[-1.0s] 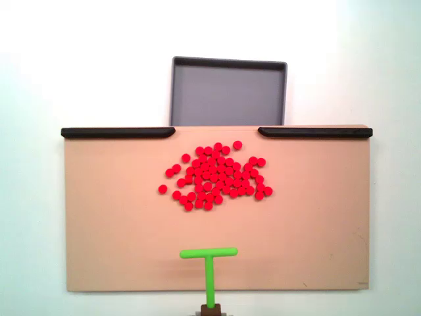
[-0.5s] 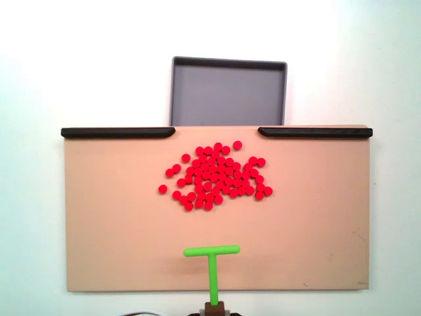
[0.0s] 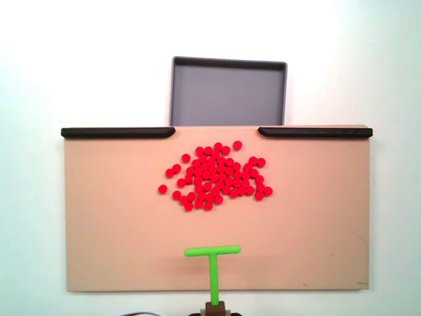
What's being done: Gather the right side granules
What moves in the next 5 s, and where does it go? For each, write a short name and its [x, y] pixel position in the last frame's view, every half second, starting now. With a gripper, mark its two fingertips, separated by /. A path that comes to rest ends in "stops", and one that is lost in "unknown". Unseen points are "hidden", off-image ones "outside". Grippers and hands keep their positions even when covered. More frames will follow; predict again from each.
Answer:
green T-shaped pusher tool: [214, 280] [216, 280] [216, 280] [219, 280] [241, 277] [286, 265] [309, 248] [315, 228] [314, 212] [304, 203] [285, 197]
black robot gripper: [204, 311]/[227, 311] [206, 311]/[229, 311] [206, 311]/[229, 311] [211, 312]/[234, 311] [243, 311]/[264, 304] [306, 291]/[318, 275] [335, 270]/[343, 250] [340, 248]/[349, 229] [338, 233]/[346, 213] [327, 223]/[334, 204] [308, 213]/[314, 195]

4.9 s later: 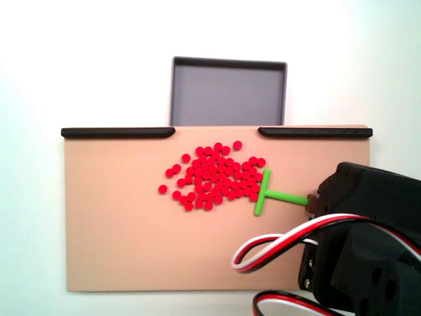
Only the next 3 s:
green T-shaped pusher tool: [288, 197] [272, 194] [264, 192] [260, 216] [255, 241] [226, 256] [208, 265]
black robot gripper: [312, 215]/[318, 196] [294, 209]/[299, 191] [285, 207]/[291, 189] [271, 240]/[284, 227] [257, 273]/[278, 265] [218, 284]/[240, 283] [194, 292]/[218, 294]

